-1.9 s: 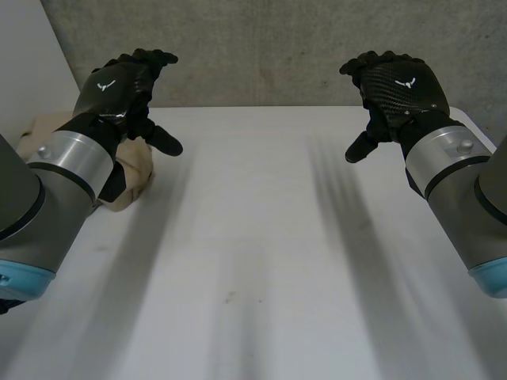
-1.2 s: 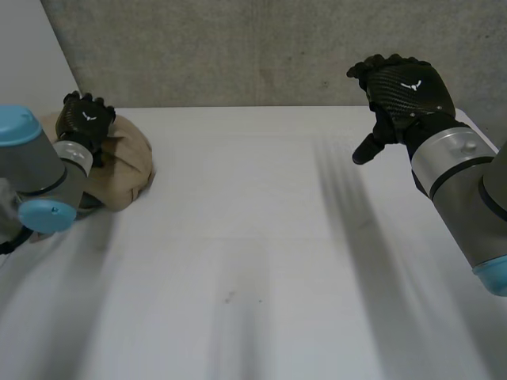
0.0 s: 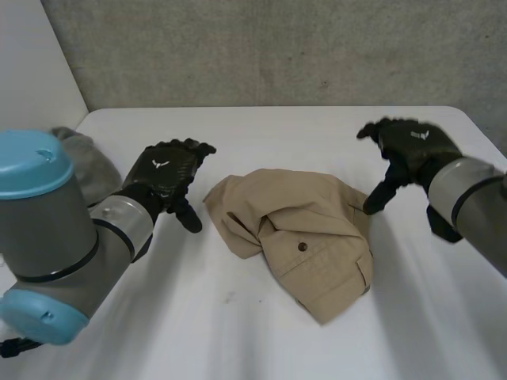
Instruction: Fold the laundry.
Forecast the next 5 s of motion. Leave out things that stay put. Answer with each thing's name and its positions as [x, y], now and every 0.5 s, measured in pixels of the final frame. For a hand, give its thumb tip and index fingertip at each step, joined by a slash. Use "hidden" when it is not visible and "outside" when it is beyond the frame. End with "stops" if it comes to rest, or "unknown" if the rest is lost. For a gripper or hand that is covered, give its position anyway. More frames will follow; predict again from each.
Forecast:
khaki shorts: [297, 234] [308, 200] [303, 166] [278, 194] [263, 225] [259, 229] [256, 224] [253, 203] [244, 119] [252, 159] [258, 196]
left robot hand: [196, 229]/[214, 150] [222, 174]/[233, 131] [222, 111]/[232, 77] [211, 116]/[219, 83] [195, 162]/[205, 101] [194, 265]/[213, 191] [200, 325]/[225, 265] [195, 251]/[214, 202] [131, 70]/[143, 32] [150, 70]/[158, 29] [170, 99]/[179, 44]
right robot hand: [368, 210]/[359, 136] [372, 174]/[361, 132] [401, 98]/[387, 69] [373, 115]/[356, 86] [361, 171]/[341, 120] [375, 225]/[349, 158] [374, 260]/[344, 197] [372, 230]/[346, 180] [414, 83]/[396, 40] [387, 94]/[373, 55] [364, 123]/[349, 78]

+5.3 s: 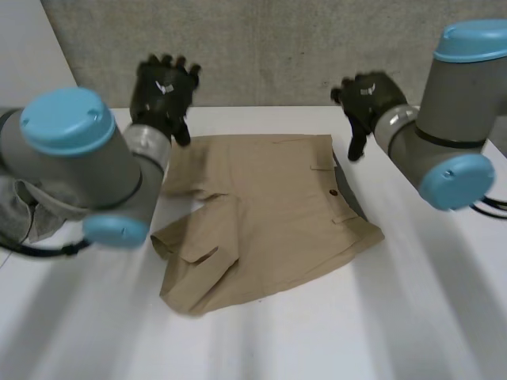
khaki shorts: [260, 215] [260, 215] [253, 218] [252, 218] [253, 217] [254, 212] [269, 222] [288, 240] [285, 229] [285, 228] [289, 217]
left robot hand: [185, 142]/[196, 68] [204, 274]/[228, 220] [159, 273]/[173, 217] [159, 300]/[179, 235] [170, 306]/[190, 249] [176, 294]/[194, 247] [161, 287]/[179, 241] [161, 265]/[178, 221] [189, 205]/[202, 166] [191, 203]/[206, 162] [205, 179]/[220, 129]
right robot hand: [353, 158]/[334, 97] [345, 268]/[311, 210] [354, 267]/[323, 215] [361, 256]/[336, 214] [362, 252]/[340, 215] [362, 247]/[341, 214] [391, 266]/[369, 245] [422, 283]/[401, 270] [403, 260]/[379, 226] [400, 281]/[362, 206] [399, 236]/[373, 166]

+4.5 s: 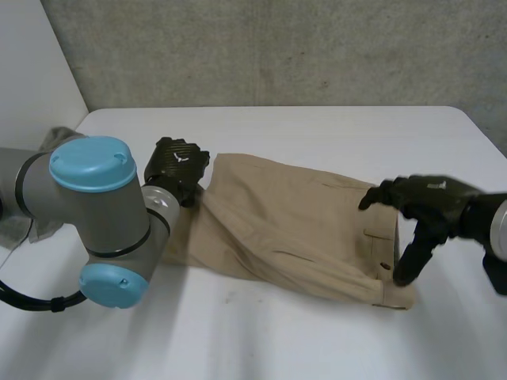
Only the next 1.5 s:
khaki shorts: [285, 228] [289, 217] [293, 207] [295, 200]
left robot hand: [191, 203]/[206, 162] [205, 179]/[220, 129] [220, 155]/[235, 95] [228, 141]/[243, 75]
right robot hand: [400, 281]/[362, 206] [399, 236]/[373, 166] [398, 192]/[385, 125] [397, 165]/[391, 101]

